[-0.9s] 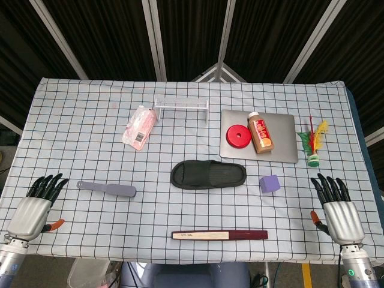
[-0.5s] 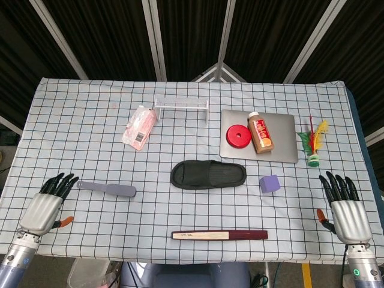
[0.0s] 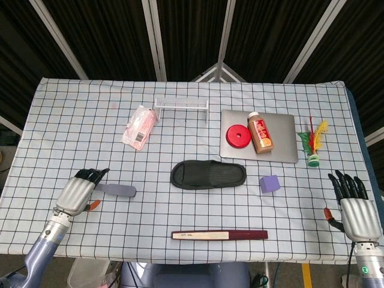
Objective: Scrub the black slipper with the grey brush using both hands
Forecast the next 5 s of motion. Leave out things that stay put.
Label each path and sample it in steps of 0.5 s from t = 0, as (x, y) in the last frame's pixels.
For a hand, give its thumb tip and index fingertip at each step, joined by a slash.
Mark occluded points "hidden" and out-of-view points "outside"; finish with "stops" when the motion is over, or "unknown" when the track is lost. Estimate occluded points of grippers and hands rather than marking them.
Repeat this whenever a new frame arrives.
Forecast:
grey brush: (107, 189) (107, 189) (107, 189) (108, 188) (106, 191) (107, 194) (110, 186) (125, 169) (145, 161) (161, 158) (172, 161)
left robot hand: (100, 200)/(109, 169) (115, 199)/(125, 176) (121, 199)/(130, 181) (122, 200)/(131, 184) (123, 201)/(128, 188) (125, 202)/(130, 190) (128, 194)/(132, 181) (143, 176)/(148, 163) (164, 168)/(168, 155) (180, 164)/(183, 152) (190, 167)/(194, 155)
right robot hand: (326, 208)/(329, 174) (331, 208)/(335, 174) (330, 208)/(334, 173) (328, 207)/(332, 173) (327, 207)/(331, 173) (325, 208)/(328, 173) (309, 210)/(307, 176) (263, 204)/(249, 180) (235, 207)/(219, 185) (215, 207)/(199, 187) (211, 205)/(195, 186)

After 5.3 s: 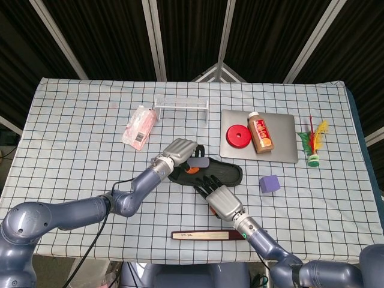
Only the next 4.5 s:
grey brush: (181, 161) (176, 164) (164, 164) (179, 167) (177, 168) (163, 166) (151, 166) (118, 171) (104, 177) (115, 179)
left robot hand: (199, 169)/(202, 156) (194, 171)/(197, 159) (182, 170)/(185, 158) (197, 174)/(201, 161) (195, 175)/(198, 162) (181, 172)/(186, 160) (169, 173)/(174, 160) (136, 178)/(141, 165) (121, 184)/(126, 172) (126, 193)/(139, 167)
right robot hand: (210, 206)/(194, 186) (209, 206)/(193, 187) (209, 207)/(193, 188) (209, 208)/(193, 188) (211, 207)/(194, 188) (213, 206)/(197, 186) (231, 206)/(216, 184) (262, 205)/(251, 180) (278, 204)/(268, 178) (281, 204)/(271, 178)

